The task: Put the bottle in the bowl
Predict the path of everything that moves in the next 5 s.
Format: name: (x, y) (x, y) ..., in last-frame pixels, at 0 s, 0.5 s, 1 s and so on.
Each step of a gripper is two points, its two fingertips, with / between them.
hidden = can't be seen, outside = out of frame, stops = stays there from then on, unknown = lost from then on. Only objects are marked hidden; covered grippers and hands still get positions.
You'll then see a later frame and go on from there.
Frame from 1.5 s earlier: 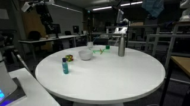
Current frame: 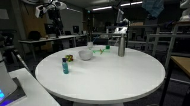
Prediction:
gripper: (63, 35)/(59, 36) (66, 43)/(63, 42) (64, 49)/(65, 47) (59, 49)/(65, 47) (52, 44)/(61, 42) (46, 45)/(58, 43) (46, 46)/(58, 45) (50, 45)/(61, 44) (50, 44)/(60, 42) stops

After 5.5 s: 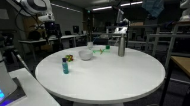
gripper: (50, 44)/(60, 42) (52, 45)/(62, 43) (53, 46)/(64, 44) (54, 48)/(65, 46) (54, 50)/(65, 48) (56, 52)/(66, 51) (58, 57)/(68, 55) (59, 60)/(69, 58) (58, 63)/(68, 61) (57, 65)/(67, 63) (59, 67)/(65, 65)

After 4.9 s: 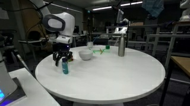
small blue bottle with dark cap: (65, 66) (64, 67) (65, 65) (65, 53) (63, 42) (66, 42) (70, 41) (74, 41) (77, 41) (81, 42) (83, 44)
gripper: (58, 67)/(66, 65) (60, 67)/(64, 66) (61, 65)/(65, 64) (62, 54)/(66, 53) (60, 44)/(62, 43) (61, 41)/(63, 41) (66, 41)/(68, 40) (71, 42)/(72, 41) (75, 42)/(76, 42) (79, 43)/(80, 43) (80, 46)/(81, 45)

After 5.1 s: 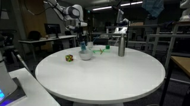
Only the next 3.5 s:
small blue bottle with dark cap: (83, 45) (83, 47) (83, 49) (83, 51) (87, 52) (89, 52) stops
gripper: (80, 46)/(81, 45) (80, 48)/(81, 48) (80, 50)/(80, 49) (80, 52)/(80, 51) (80, 52)/(80, 51) (79, 51)/(81, 50) (80, 49)/(81, 48) (78, 40)/(79, 39)

